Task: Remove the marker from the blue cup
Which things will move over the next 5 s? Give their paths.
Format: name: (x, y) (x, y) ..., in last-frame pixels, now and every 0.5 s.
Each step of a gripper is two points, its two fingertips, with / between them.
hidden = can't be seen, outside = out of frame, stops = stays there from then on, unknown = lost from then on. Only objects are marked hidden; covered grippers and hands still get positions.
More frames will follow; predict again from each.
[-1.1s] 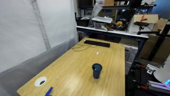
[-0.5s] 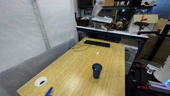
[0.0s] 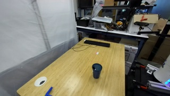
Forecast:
gripper: (127, 21)/(124, 22) (127, 21)/(124, 22) (122, 30)/(121, 33) (110, 38)/(110, 43) (104, 51)/(104, 57) (101, 56)/(102, 62) (101, 57)/(102, 63) (100, 59)/(101, 65) (98, 62)/(98, 65) (95, 67)/(95, 69) (95, 67)/(95, 69)

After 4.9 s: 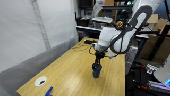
marker with black cap: (96, 71) (96, 71) (94, 71) (94, 70) (93, 67) (93, 56) (101, 56) (104, 60) (103, 62) (102, 64) (101, 66)
gripper: (95, 67)/(95, 69) (94, 67)/(94, 69) (93, 68)/(93, 70) (92, 68)/(92, 69) (92, 64)/(92, 65) (91, 52)/(91, 53) (101, 50)/(101, 51) (102, 57)/(102, 58) (100, 58)/(100, 59) (99, 60)/(99, 61) (98, 61)/(97, 63)

